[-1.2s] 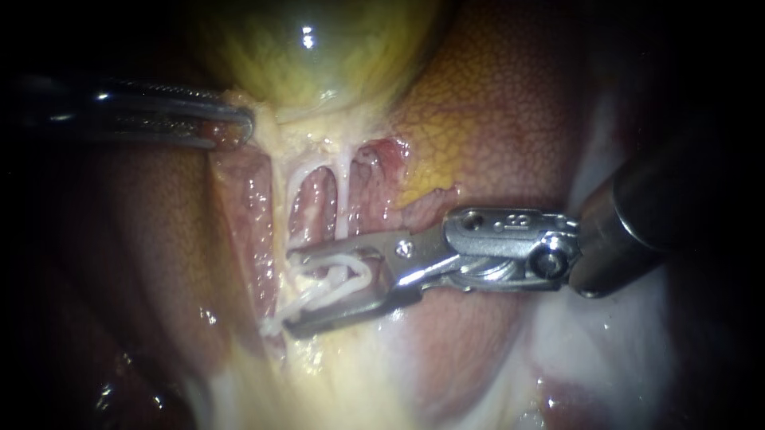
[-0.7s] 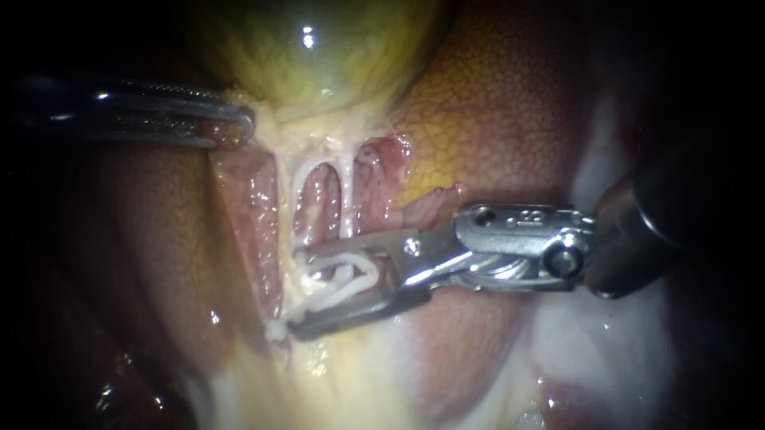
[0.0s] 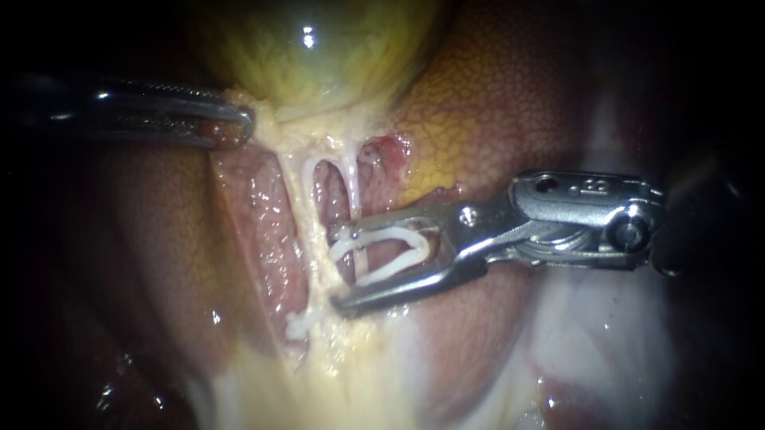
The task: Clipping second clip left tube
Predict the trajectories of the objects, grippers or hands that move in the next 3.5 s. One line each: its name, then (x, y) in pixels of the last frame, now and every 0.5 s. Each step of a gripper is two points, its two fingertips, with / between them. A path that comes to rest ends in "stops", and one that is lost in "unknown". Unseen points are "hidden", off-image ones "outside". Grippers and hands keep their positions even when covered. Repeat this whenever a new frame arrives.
white plastic surgical clip: (379, 256) (383, 255) (379, 251) (365, 260) (345, 282) (324, 303) (310, 310) (301, 308)
right gripper: (333, 234)/(333, 306) (343, 234)/(339, 301) (342, 230)/(339, 294) (327, 239)/(329, 303) (302, 260)/(312, 329) (278, 282)/(295, 354) (260, 295)/(275, 354) (246, 303)/(253, 338)

